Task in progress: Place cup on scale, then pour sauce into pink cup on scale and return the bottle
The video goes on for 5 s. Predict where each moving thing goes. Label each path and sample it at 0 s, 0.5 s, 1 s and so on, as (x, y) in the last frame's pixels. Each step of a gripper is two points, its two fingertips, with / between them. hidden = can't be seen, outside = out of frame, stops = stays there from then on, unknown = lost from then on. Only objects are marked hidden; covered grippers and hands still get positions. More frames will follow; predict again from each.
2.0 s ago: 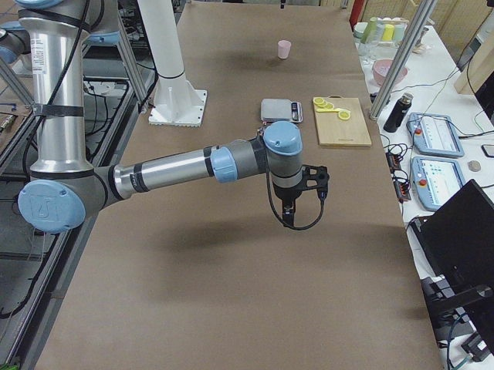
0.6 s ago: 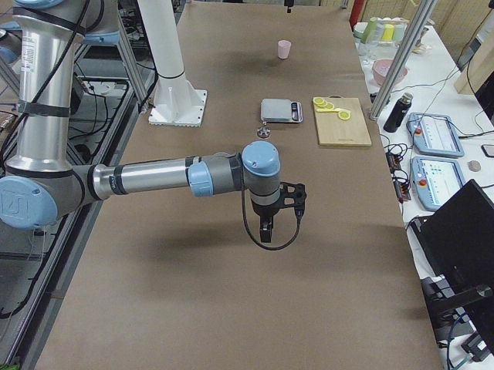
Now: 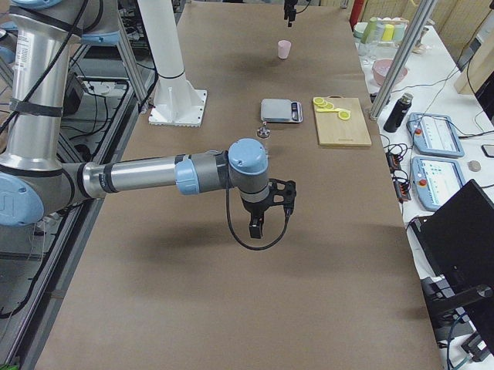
robot's left gripper: (284, 21)/(288, 28) (285, 29)/(289, 36) (285, 32)/(288, 39) (285, 33)/(288, 40) (283, 35)/(286, 41) (281, 38)/(285, 44) (281, 41)/(283, 45) (280, 43)/(282, 47) (280, 45)/(281, 47) (282, 46)/(282, 46) (287, 44)/(287, 44)
robot's right gripper: (263, 209)/(260, 235) (267, 199)/(264, 225) (265, 192)/(262, 218) (262, 191)/(260, 216) (265, 181)/(265, 205) (264, 179)/(266, 202) (262, 169)/(266, 190) (259, 163)/(265, 183) (256, 157)/(263, 175) (254, 157)/(262, 174) (255, 145)/(266, 161)

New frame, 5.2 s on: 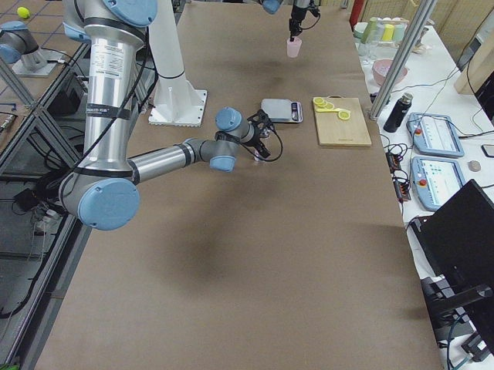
pink cup: (293, 48) (293, 55) (292, 62) (292, 73) (292, 84) (288, 91) (284, 98) (281, 103) stops
clear glass sauce bottle: (262, 146) (262, 146) (262, 146) (262, 146) (262, 146) (262, 146) (262, 146) (262, 146) (262, 146) (267, 144) (275, 142)
robot's left gripper: (290, 43)/(290, 44) (290, 50)/(290, 50) (288, 59)/(288, 59) (286, 69)/(286, 69) (287, 79)/(287, 80) (284, 91)/(284, 92) (279, 95)/(279, 95) (276, 98)/(276, 99) (273, 99)/(276, 102) (272, 90)/(281, 100) (272, 67)/(279, 76)
robot's right gripper: (257, 139)/(268, 155) (256, 137)/(267, 152) (253, 138)/(264, 153) (253, 138)/(264, 153) (256, 136)/(268, 149) (255, 134)/(267, 147) (254, 137)/(267, 149) (256, 132)/(268, 145) (258, 133)/(270, 143) (263, 134)/(273, 142) (272, 133)/(282, 141)

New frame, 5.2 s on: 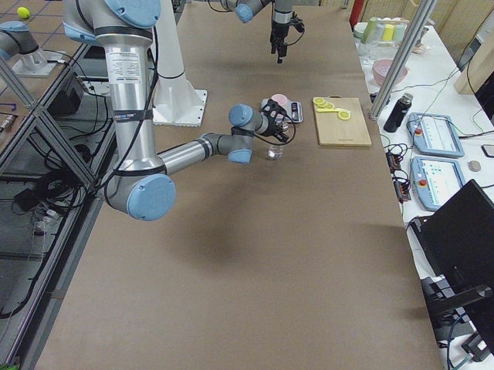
clear glass sauce bottle: (278, 141) (281, 134) (283, 128) (285, 122) (285, 119) (287, 117) (288, 116) (284, 116) (278, 117) stops
robot's left gripper: (273, 56)/(278, 65) (286, 33)/(291, 42) (294, 7)/(297, 16) outside/(293, 6) outside/(282, 6) (274, 0)/(274, 7) (272, 1)/(271, 7) stops
robot's right gripper: (278, 131)/(287, 139) (284, 122)/(293, 129) (285, 117)/(294, 122) (285, 115)/(296, 116) (283, 111)/(294, 110) (285, 110)/(296, 107) (286, 112)/(298, 109) (283, 114)/(295, 111) (276, 115)/(288, 111) (271, 115)/(283, 111) (271, 114)/(282, 109)

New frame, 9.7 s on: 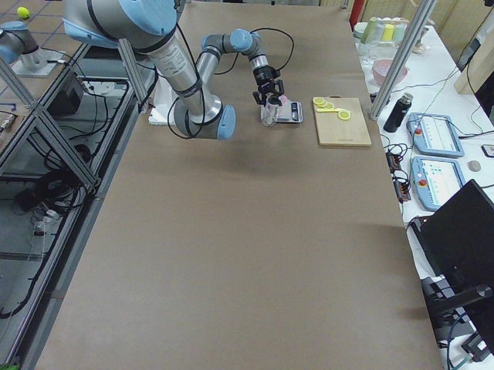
clear glass sauce bottle: (271, 112) (274, 111) (278, 112) (283, 113) (288, 115) (288, 128) (287, 144) (286, 156) (284, 167) (280, 179) (276, 190)
robot's right gripper: (268, 114)/(280, 108) (270, 111)/(281, 106) (276, 108)/(287, 103) (280, 103)/(291, 100) (286, 106)/(297, 107) (285, 121)/(297, 124) (284, 134)/(296, 139) (285, 146)/(297, 153) (281, 157)/(293, 165) (276, 167)/(289, 175) (272, 177)/(285, 185)

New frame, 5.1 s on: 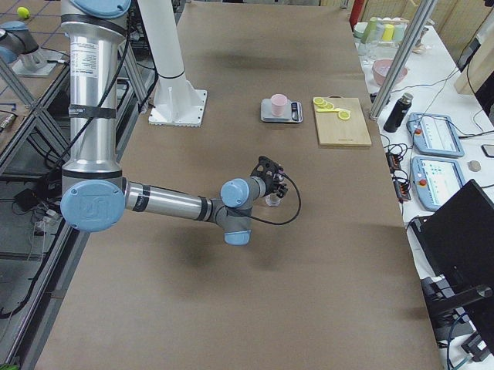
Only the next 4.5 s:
robot's right gripper: (272, 178)/(285, 186) (272, 177)/(285, 185) (272, 176)/(285, 184) (273, 178)/(285, 186) (273, 178)/(285, 187) (273, 178)/(286, 187) (273, 178)/(286, 187) (271, 177)/(288, 189) (268, 179)/(285, 192) (263, 182)/(280, 196)

